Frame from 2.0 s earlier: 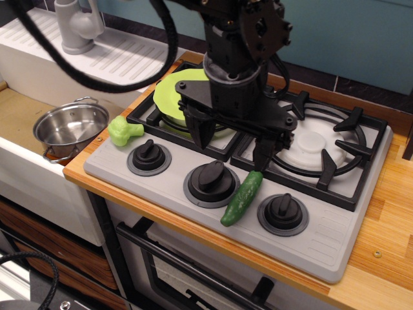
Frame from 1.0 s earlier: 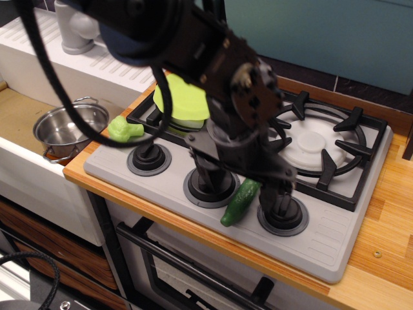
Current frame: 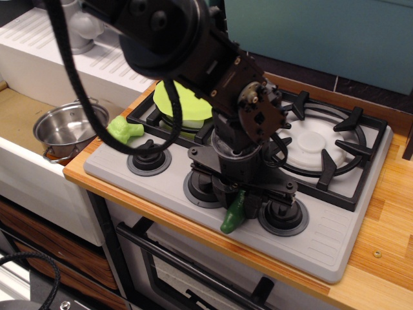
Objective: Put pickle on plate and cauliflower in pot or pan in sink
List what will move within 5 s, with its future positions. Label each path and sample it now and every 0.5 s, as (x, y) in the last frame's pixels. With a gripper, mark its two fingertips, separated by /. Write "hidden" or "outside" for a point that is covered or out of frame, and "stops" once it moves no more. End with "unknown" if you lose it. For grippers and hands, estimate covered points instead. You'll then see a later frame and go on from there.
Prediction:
dark green pickle: (238, 205) (234, 186) (225, 134) (219, 87) (211, 76) (202, 74) (197, 83) (203, 97) (206, 98) stops
black robot gripper: (226, 207)/(251, 217) (222, 191)/(247, 200) (216, 138)/(240, 147) (213, 88)/(232, 98) (204, 77)/(223, 87) (195, 74)/(213, 84) (190, 82)/(208, 92) (182, 90)/(213, 105) (177, 90)/(214, 107) (156, 71)/(195, 92) (144, 77)/(183, 98)

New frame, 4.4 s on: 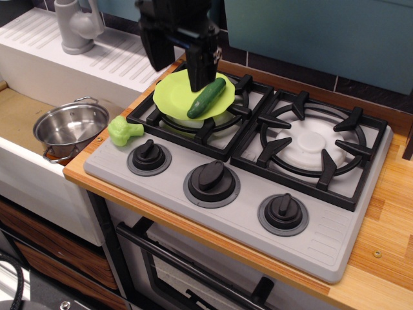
light green cauliflower: (124, 130) (124, 130) (124, 130) (124, 130) (124, 130) (124, 130) (124, 130) (124, 130) (123, 130) (121, 127) (116, 118)
black robot gripper: (158, 70)/(197, 91) (146, 76)/(186, 97) (134, 81)/(174, 103) (104, 87)/(144, 108) (82, 82)/(121, 105) (78, 90)/(116, 111) (86, 105)/(123, 124) (95, 120)/(130, 138) (107, 125)/(131, 141) (115, 124)/(129, 140) (108, 114)/(121, 128)

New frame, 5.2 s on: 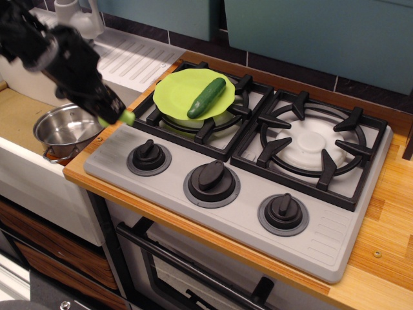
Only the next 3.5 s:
light green cauliflower: (114, 114) (86, 97) (58, 79) (62, 95) (66, 116) (67, 125) (69, 135) (70, 139)
black robot gripper: (105, 110)/(117, 123) (78, 93)/(89, 106) (50, 77)/(61, 89) (54, 93)/(64, 105) (57, 115)/(68, 126) (39, 99)/(58, 112) (21, 84)/(48, 98) (6, 64)/(38, 80)

